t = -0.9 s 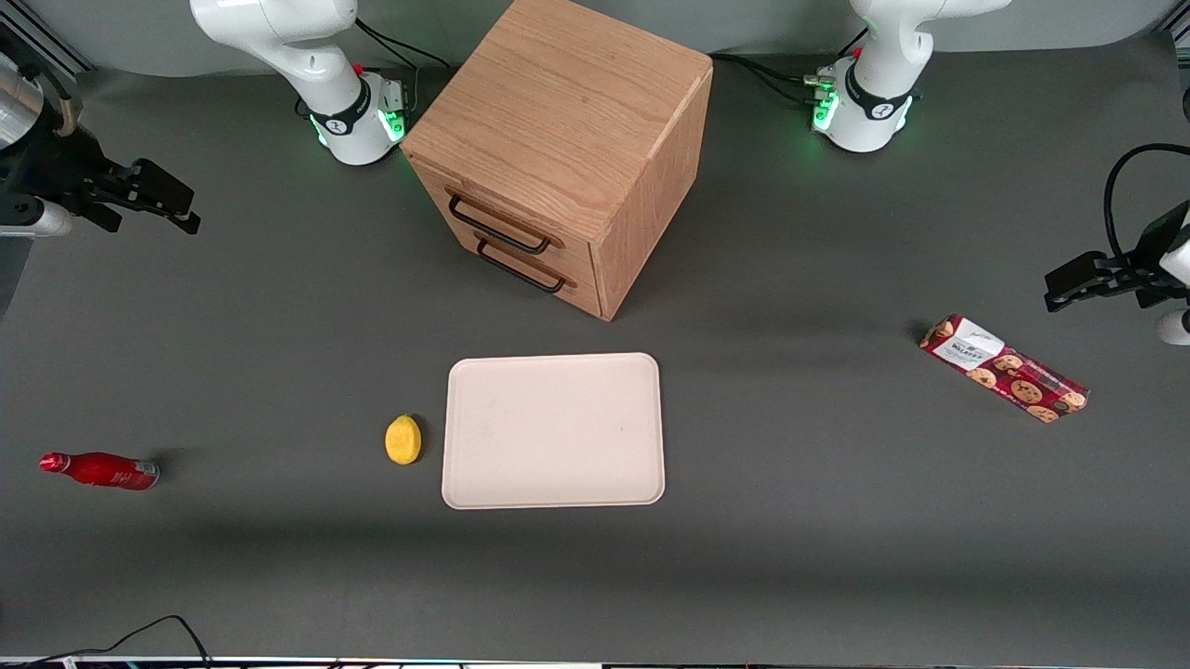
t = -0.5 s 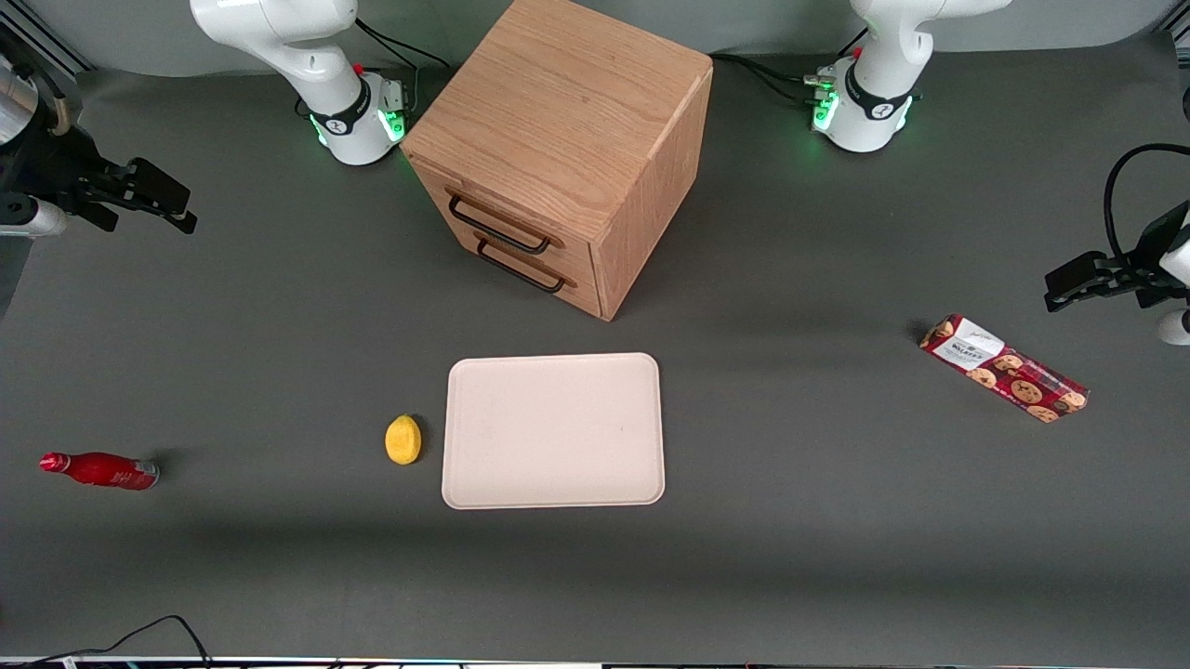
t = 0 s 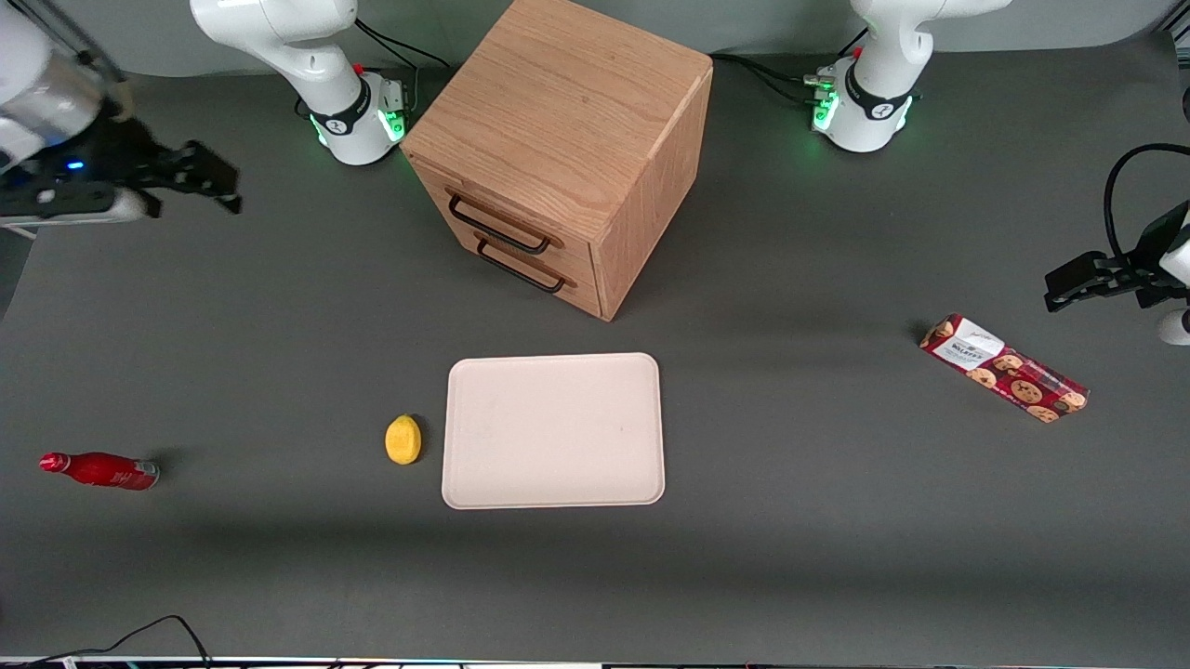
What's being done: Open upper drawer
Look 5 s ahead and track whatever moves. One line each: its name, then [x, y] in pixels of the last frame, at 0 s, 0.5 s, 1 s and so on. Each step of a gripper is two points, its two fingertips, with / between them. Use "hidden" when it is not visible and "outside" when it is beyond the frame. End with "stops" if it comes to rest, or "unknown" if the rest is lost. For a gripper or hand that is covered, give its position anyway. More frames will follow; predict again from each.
wooden upper drawer with black handle: [545, 158] [545, 158] [545, 158] [545, 158] [545, 158] [545, 158] [545, 158] [545, 158] [545, 158] [525, 187] [505, 218]
gripper: [163, 211]/[237, 207] [284, 186]/[358, 167] [315, 199]/[383, 170] [361, 219]/[405, 165] [402, 235]/[432, 175] [431, 260]/[459, 206] [461, 265]/[489, 214] [471, 269]/[500, 221] [471, 279]/[500, 232] [453, 309]/[484, 263] [425, 345]/[458, 298]

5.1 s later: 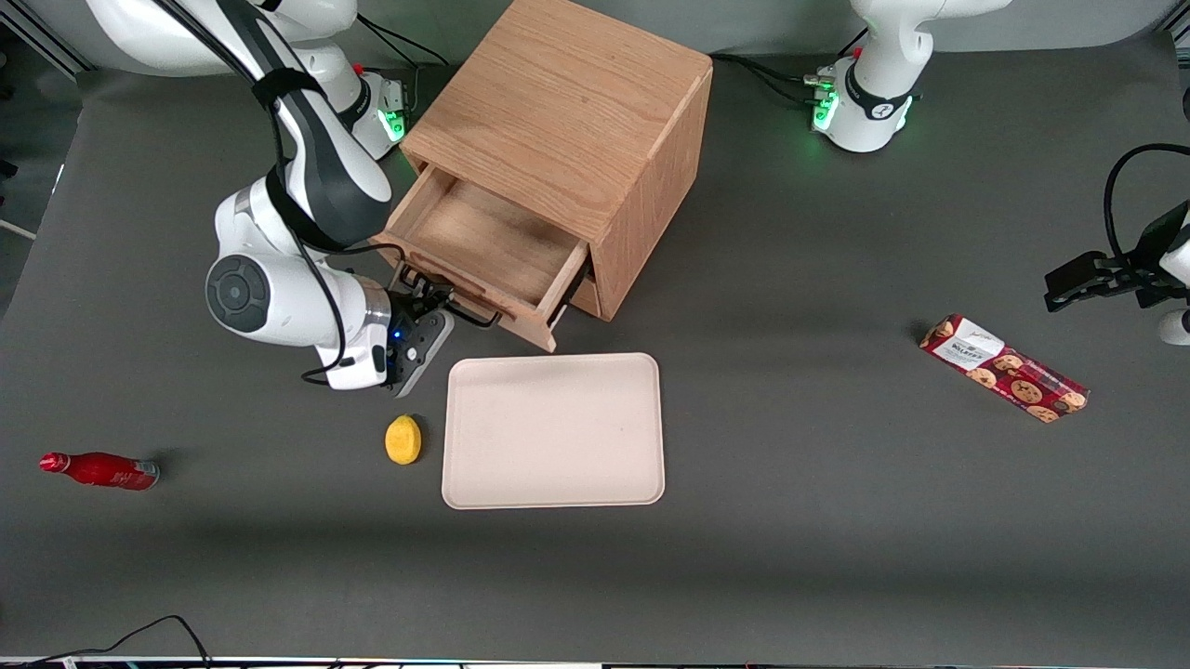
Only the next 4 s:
wooden upper drawer with black handle: [500, 225] [486, 246] [472, 266] [459, 286] stops
gripper: [421, 352]/[454, 305] [393, 393]/[425, 344] [363, 420]/[392, 369] [348, 416]/[377, 360] [262, 363]/[307, 310] [209, 222]/[274, 195] [140, 186]/[211, 168] [135, 189]/[206, 186] [129, 179]/[199, 179]

